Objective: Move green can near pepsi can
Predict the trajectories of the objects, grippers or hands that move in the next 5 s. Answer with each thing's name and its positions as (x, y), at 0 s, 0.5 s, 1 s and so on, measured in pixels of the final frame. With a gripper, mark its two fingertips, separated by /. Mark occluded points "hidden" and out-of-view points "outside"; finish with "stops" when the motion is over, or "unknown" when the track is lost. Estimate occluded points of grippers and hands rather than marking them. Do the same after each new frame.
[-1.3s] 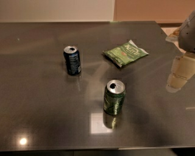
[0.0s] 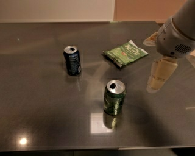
green soda can: (115, 97) (115, 97) (115, 97) (115, 97) (115, 97) (113, 95) (107, 87) (99, 75) (91, 67) (89, 67) (88, 67)
robot gripper: (144, 43)/(151, 91) (130, 51)/(138, 97) (117, 58)/(129, 105) (110, 63)/(125, 112) (106, 72)/(120, 112) (104, 79)/(112, 104) (99, 73)/(104, 92) (91, 62)/(94, 79) (85, 54)/(87, 70) (82, 54)/(84, 69) (81, 55)/(83, 69)

